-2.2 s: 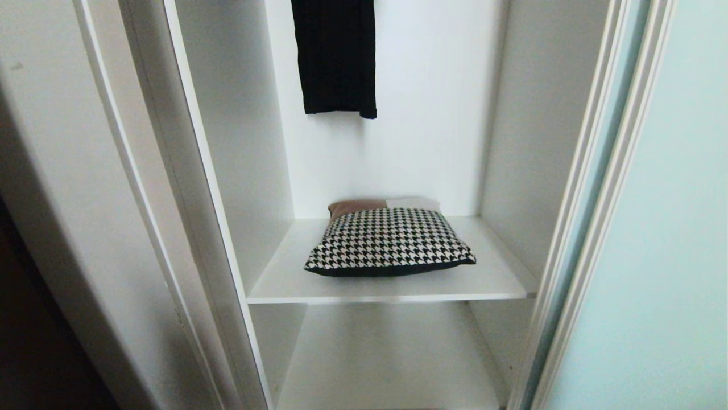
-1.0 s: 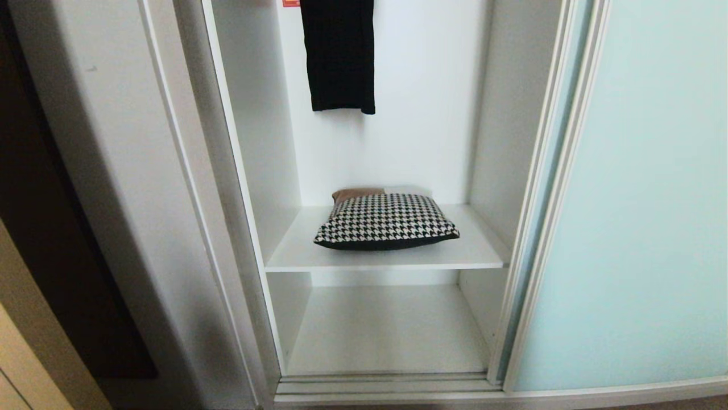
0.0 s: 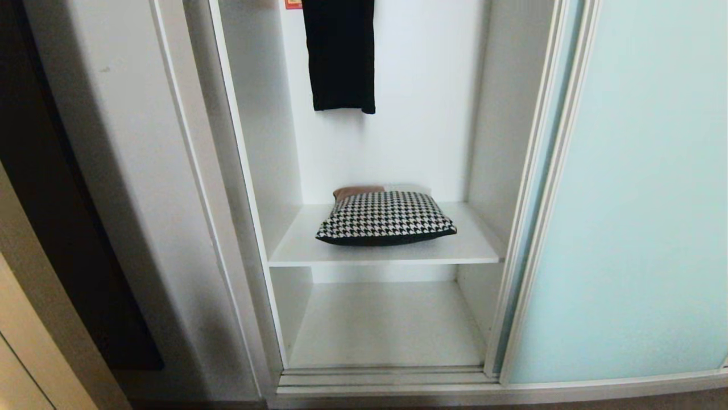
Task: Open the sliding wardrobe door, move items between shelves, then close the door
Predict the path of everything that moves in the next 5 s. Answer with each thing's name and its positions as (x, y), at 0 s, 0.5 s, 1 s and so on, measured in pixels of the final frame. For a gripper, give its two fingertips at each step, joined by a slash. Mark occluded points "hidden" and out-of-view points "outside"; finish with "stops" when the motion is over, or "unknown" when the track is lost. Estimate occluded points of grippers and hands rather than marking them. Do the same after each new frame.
robot's right gripper: outside outside outside (676, 155)/(676, 156) (650, 180)/(650, 181) (617, 194)/(617, 195) (594, 190)/(594, 191) (590, 186)/(591, 187) (576, 187)/(577, 187) (573, 185)/(573, 186) (568, 189)/(568, 189)

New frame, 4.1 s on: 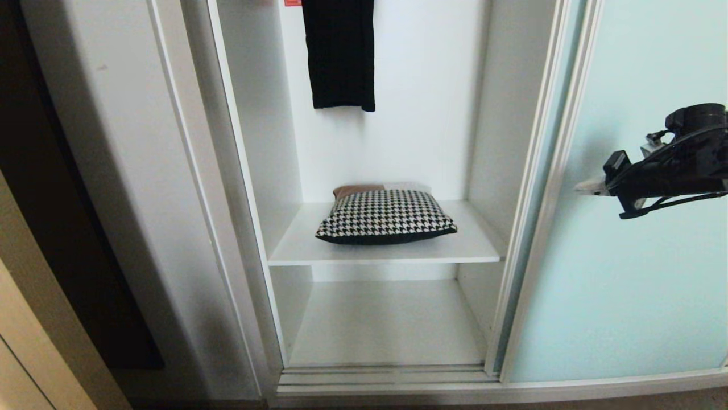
light blue sliding wardrobe door: (635, 205) (635, 205) (635, 205) (635, 205) (635, 205) (635, 205) (625, 201) (612, 196) (593, 189) (574, 184) (563, 182)
robot's right gripper: (575, 185)/(575, 186) (572, 186)/(573, 187) (565, 189)/(565, 189) (561, 191)/(562, 192) (560, 194)/(560, 194) (556, 198)/(556, 198) (541, 196)/(541, 197) (509, 197)/(510, 197) (468, 201)/(468, 202) (434, 207)/(435, 207) (441, 198)/(442, 199)

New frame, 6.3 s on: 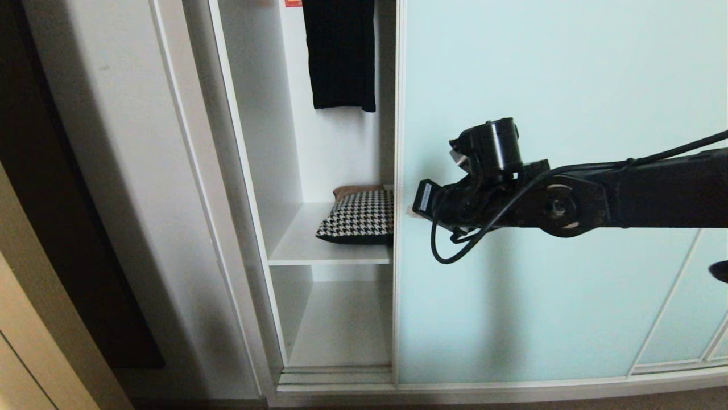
light blue sliding wardrobe door: (553, 180) (553, 180) (553, 180) (553, 180) (553, 180) (553, 180) (553, 180) (553, 180) (547, 179) (541, 179) (538, 178)
robot's right gripper: (410, 204)/(411, 205) (407, 196)/(408, 197) (403, 206)/(404, 206) (404, 208)/(404, 209) (405, 213)/(406, 213) (404, 214)/(404, 215) (407, 218)/(407, 219) (405, 222)/(406, 222) (393, 223)/(394, 224) (363, 236)/(364, 236) (398, 198)/(398, 198)

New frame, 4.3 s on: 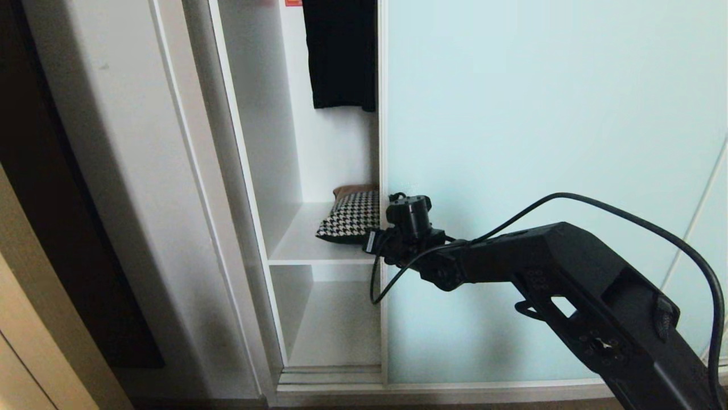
robot's right gripper: (369, 233)/(369, 233) (376, 220)/(376, 220) (485, 151)/(486, 151) (683, 226)/(684, 226) outside outside outside stops

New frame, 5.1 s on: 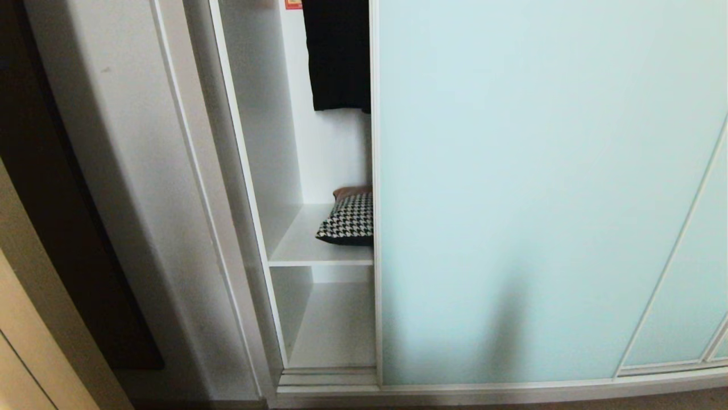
robot's left gripper: outside (142, 25)/(143, 24) (328, 76)/(328, 75) (367, 112)/(368, 112) (381, 132)/(381, 132) (385, 147)/(386, 147) (387, 163)/(388, 163) (394, 183)/(395, 183) (398, 199)/(398, 199) (389, 207)/(390, 206) (379, 207)/(379, 206)

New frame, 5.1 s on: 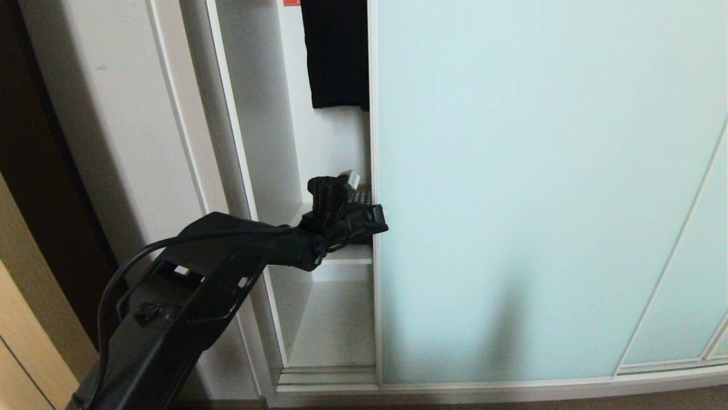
light blue sliding wardrobe door: (536, 178) (536, 178) (536, 178) (536, 178) (536, 178) (536, 178) (535, 178) (529, 177) (516, 176) (493, 173) (475, 172)
robot's left gripper: (379, 206)/(379, 206) (393, 192)/(393, 192) (403, 183)/(404, 183) (407, 215)/(408, 215) (399, 227)/(399, 227) (389, 227)/(389, 227) (382, 226)/(383, 226) (373, 225)/(373, 225) (350, 209)/(351, 209) (331, 194)/(332, 194) (315, 174)/(316, 174)

